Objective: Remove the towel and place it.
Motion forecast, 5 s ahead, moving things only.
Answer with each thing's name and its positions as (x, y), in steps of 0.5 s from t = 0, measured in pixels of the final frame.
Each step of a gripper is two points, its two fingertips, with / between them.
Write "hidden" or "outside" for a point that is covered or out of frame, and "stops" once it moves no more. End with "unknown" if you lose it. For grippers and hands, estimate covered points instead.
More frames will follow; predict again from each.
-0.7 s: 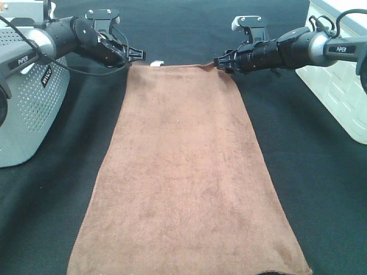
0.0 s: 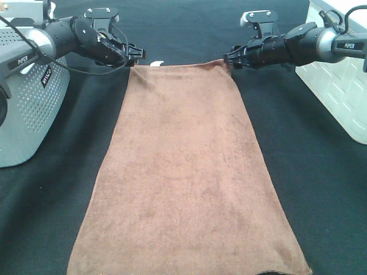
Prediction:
left gripper: (134, 64)/(131, 66) (134, 64)/(131, 66) (134, 63)/(131, 66) (134, 63)/(131, 65) (135, 63)/(132, 65) (137, 62)/(134, 65) (138, 62)/(135, 65) (139, 63)/(135, 66) (139, 48)/(133, 48) (86, 12)/(81, 12) outside
right gripper: (224, 58)/(227, 64) (223, 61)/(226, 66) (222, 65)/(224, 69) (221, 66)/(223, 70) (226, 64)/(225, 73) (233, 58)/(228, 72) (235, 59)/(227, 72) (226, 63)/(231, 72) (229, 33)/(233, 37) outside outside

